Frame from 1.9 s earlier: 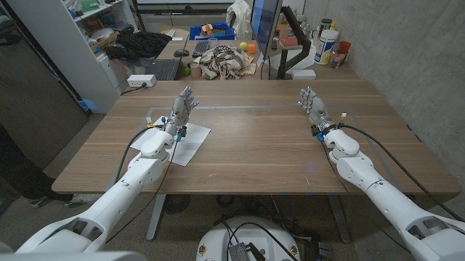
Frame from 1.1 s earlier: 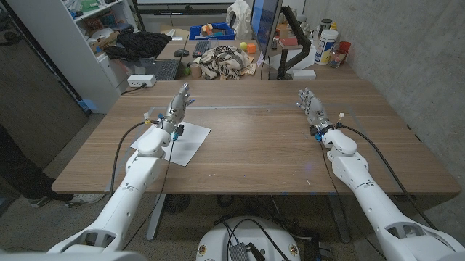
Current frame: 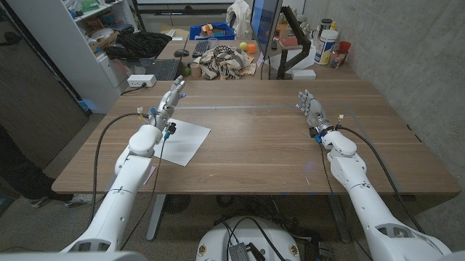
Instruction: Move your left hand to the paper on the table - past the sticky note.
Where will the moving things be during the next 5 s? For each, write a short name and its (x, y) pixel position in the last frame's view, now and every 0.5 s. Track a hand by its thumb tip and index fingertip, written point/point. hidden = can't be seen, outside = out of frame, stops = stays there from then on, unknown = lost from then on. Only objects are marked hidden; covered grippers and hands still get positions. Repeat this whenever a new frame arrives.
left robot hand: (184, 83)/(181, 75) (182, 80)/(179, 73) (181, 79)/(179, 71) (181, 80)/(179, 70) (182, 81)/(179, 70) (183, 84)/(181, 72) (183, 88)/(181, 75) (182, 93)/(180, 79) (181, 96)/(179, 83) (181, 100)/(180, 87) (183, 105)/(182, 92)

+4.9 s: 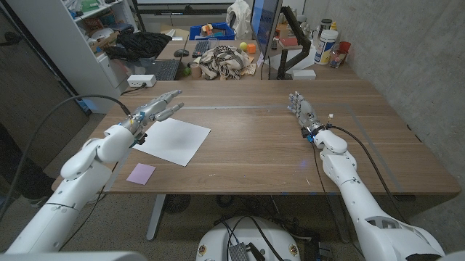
left robot hand: (183, 104)/(182, 91) (185, 107)/(183, 95) (185, 110)/(184, 98) (186, 114)/(185, 101) (186, 117)/(186, 104) (186, 120)/(187, 107) (186, 123)/(186, 110) (185, 125)/(186, 113) (185, 128)/(185, 115) stops

